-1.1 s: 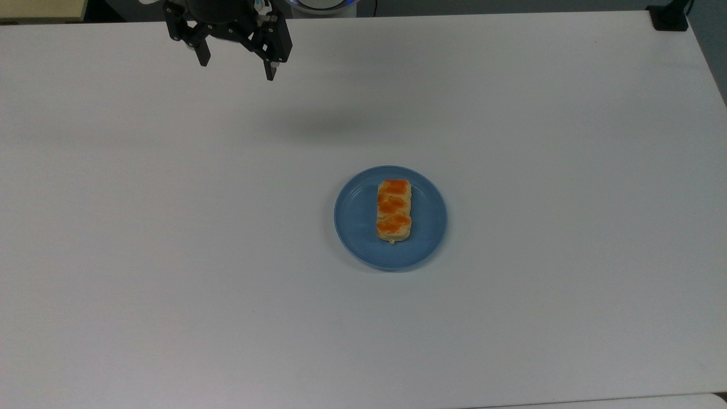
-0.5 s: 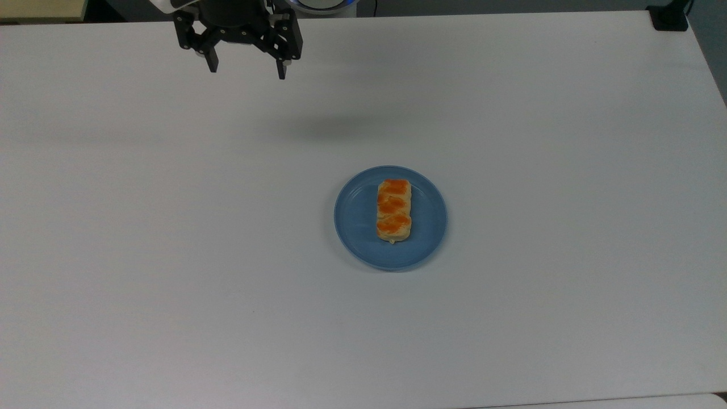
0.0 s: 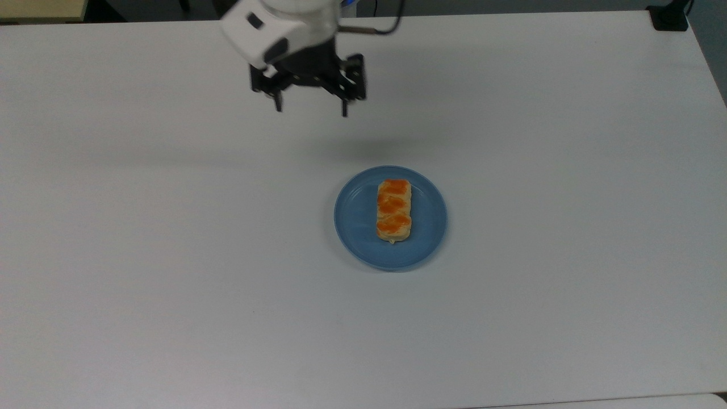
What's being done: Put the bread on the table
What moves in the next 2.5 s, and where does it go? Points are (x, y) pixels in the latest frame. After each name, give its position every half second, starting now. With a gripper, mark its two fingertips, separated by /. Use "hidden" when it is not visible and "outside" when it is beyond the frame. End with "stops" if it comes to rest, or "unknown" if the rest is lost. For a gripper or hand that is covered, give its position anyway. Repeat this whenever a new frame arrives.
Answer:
golden bread: (394, 210) (394, 210) (400, 218) (359, 188) (272, 143) (243, 139)
black gripper: (279, 110)/(344, 116) (359, 175)/(416, 186) (383, 208)/(428, 222) (344, 180)/(373, 184) (257, 135)/(283, 140) (230, 133)/(254, 137)

